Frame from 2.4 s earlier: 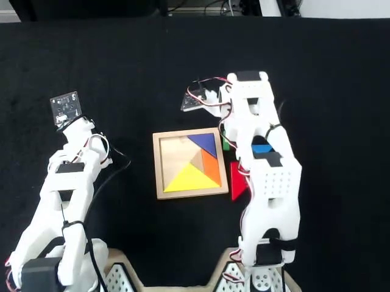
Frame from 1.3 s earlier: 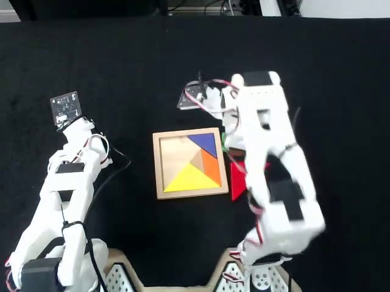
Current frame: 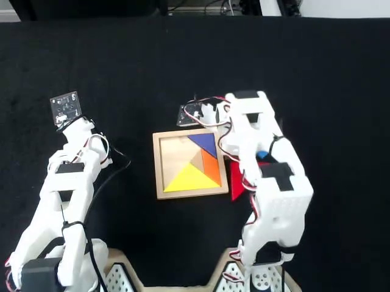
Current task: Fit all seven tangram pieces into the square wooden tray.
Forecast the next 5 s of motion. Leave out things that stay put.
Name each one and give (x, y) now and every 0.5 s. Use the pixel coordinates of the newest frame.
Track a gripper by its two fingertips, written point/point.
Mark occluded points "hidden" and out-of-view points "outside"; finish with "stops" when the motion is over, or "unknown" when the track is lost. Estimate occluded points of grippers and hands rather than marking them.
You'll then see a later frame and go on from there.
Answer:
green square piece: hidden hidden (222, 139) (182, 141) (183, 144) (185, 146) (187, 147) stops
right gripper: (232, 153)/(233, 134) (233, 144)/(233, 125) (221, 148)/(225, 130) (175, 147)/(189, 134) (177, 150)/(190, 137) (179, 151)/(193, 138) (181, 152)/(195, 138) (190, 151)/(205, 136) (227, 138)/(243, 124) (264, 154)/(270, 135) (269, 161)/(271, 141)

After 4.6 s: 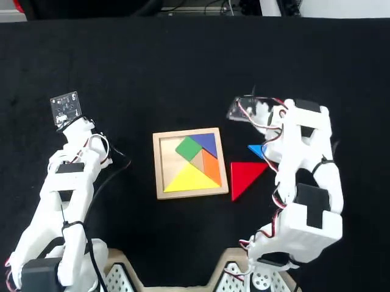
small blue triangle piece: (261, 150) (261, 150) (261, 150) (260, 148) (258, 144) hidden hidden hidden (255, 143) (255, 142) (248, 139)
large red triangle piece: (244, 175) (244, 175) (243, 175) (243, 174) (242, 172) (240, 168) stops
right gripper: (271, 159)/(275, 138) (268, 161)/(270, 142) (265, 161)/(266, 143) (262, 157)/(263, 141) (259, 153)/(260, 138) (252, 151)/(253, 136) (251, 150)/(251, 133) (254, 153)/(254, 135) (259, 152)/(259, 138) (258, 150)/(259, 137) (252, 147)/(252, 133)

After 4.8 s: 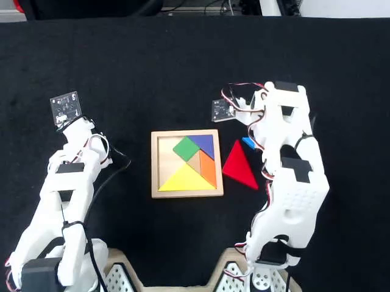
small blue triangle piece: (255, 142) (238, 133) (186, 141) (172, 142) stops
right gripper: (258, 150)/(259, 137) (241, 141)/(243, 128) (188, 149)/(189, 136) (174, 149)/(174, 136) (171, 148)/(171, 134) (201, 147)/(203, 132) (221, 150)/(227, 134) (227, 157)/(238, 144) (234, 162)/(251, 151) (245, 159)/(265, 147) (232, 169)/(253, 155)

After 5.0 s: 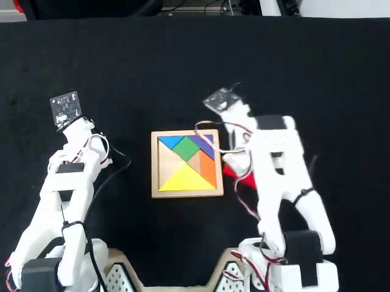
large red triangle piece: (241, 166) (241, 166) (241, 165) (243, 160) (245, 156) (226, 155) (201, 155) (176, 155) (163, 161) (165, 167) (165, 164)
right gripper: (232, 169)/(253, 155) (226, 175)/(248, 160) (228, 172)/(249, 159) (235, 163)/(247, 156) (240, 157)/(248, 152) (221, 155)/(229, 151) (197, 154)/(205, 151) (173, 152)/(181, 151) (160, 158)/(168, 158) (161, 164)/(169, 164) (162, 162)/(170, 162)

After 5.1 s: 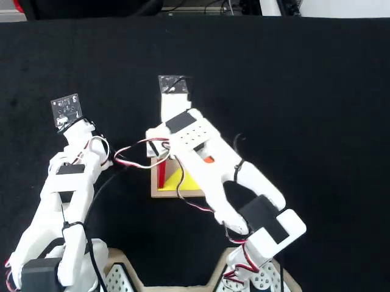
left gripper: (91, 164)/(96, 162) (91, 164)/(96, 162) (91, 164)/(96, 162) (91, 164)/(96, 162) (78, 105)/(87, 103) (43, 144)/(54, 143) (62, 152)/(71, 152) (87, 171)/(94, 170) (94, 192)/(101, 192) stops
right gripper: (161, 161)/(170, 161) (164, 158)/(178, 157) (172, 158)/(187, 155) (204, 134)/(223, 129) (259, 98)/(281, 94) (282, 151)/(305, 145) (282, 151)/(301, 150) (263, 169)/(277, 169) (250, 198)/(257, 196) (243, 200)/(250, 198) (243, 200)/(250, 198)

